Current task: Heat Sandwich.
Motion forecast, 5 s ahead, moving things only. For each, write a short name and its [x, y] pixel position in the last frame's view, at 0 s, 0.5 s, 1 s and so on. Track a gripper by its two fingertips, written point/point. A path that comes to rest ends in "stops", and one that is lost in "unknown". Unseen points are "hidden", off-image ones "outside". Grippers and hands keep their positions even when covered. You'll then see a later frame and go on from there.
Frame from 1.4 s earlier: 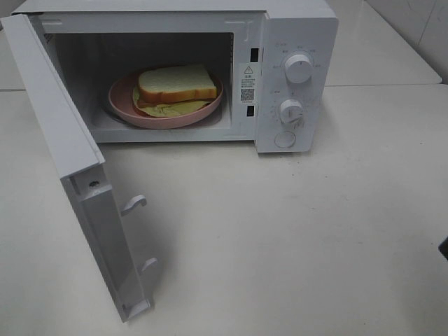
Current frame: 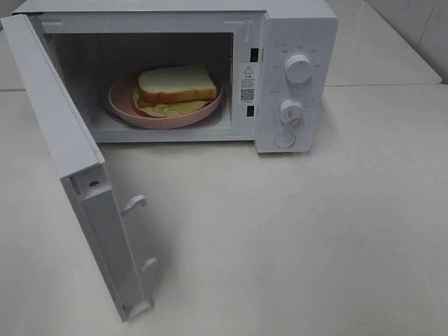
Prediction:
white microwave door: [76, 157] [76, 157] [76, 157] [76, 157] [76, 157] [76, 157] [76, 157] [76, 157] [76, 157] [76, 157] [90, 149]

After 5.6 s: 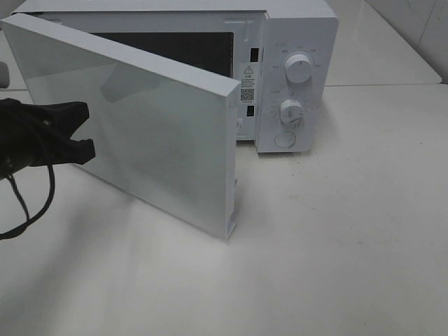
white microwave door: [133, 120] [143, 102] [144, 92] [145, 87] stops
left gripper: [83, 106]/[87, 112] [133, 86]/[138, 91] [186, 65]/[190, 69] [219, 54]/[224, 58] [228, 55]/[232, 59] [224, 65]/[229, 69] [214, 79]/[219, 84] [204, 94]/[209, 98] [205, 125]/[209, 130] [180, 188]/[183, 194] [109, 241]/[111, 247]

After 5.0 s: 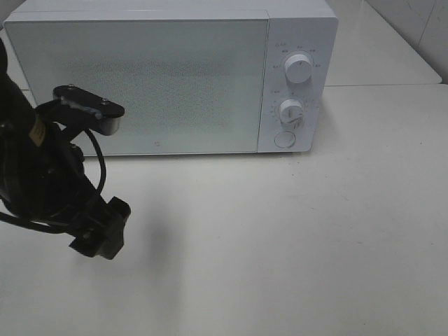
left gripper: [114, 245]/[116, 251] [59, 200]/[59, 208] outside outside outside outside outside outside outside outside outside

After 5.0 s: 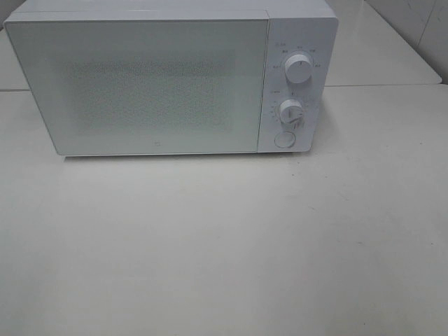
right gripper: outside outside outside [410, 98]/[414, 90] [400, 118]/[405, 111] [361, 130]/[366, 125] [331, 134]/[336, 131] [309, 138]/[315, 135] [283, 131]/[302, 128] [273, 117]/[310, 114] [271, 116]/[310, 114]

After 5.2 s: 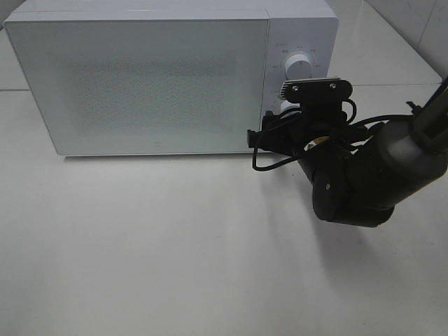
right gripper: [270, 116]/[309, 113] [272, 113]/[307, 112] [279, 111]/[302, 111] [279, 110]/[302, 113] [281, 107]/[300, 117] [284, 103]/[297, 120] [290, 100]/[291, 123] [292, 99]/[289, 123] [293, 99]/[289, 125] [296, 95]/[289, 136] [289, 90]/[286, 136]

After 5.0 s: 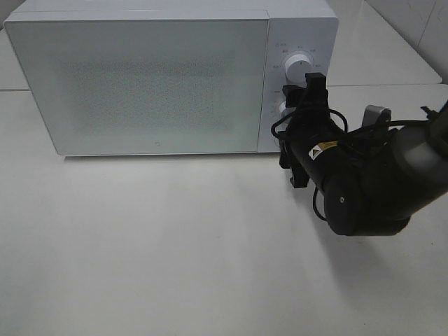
right gripper: [289, 90]/[286, 136] [293, 116]/[301, 164] [272, 140]/[291, 144] [265, 180]/[278, 151] [279, 202]/[289, 165] [308, 162]/[333, 116] outside outside outside outside outside

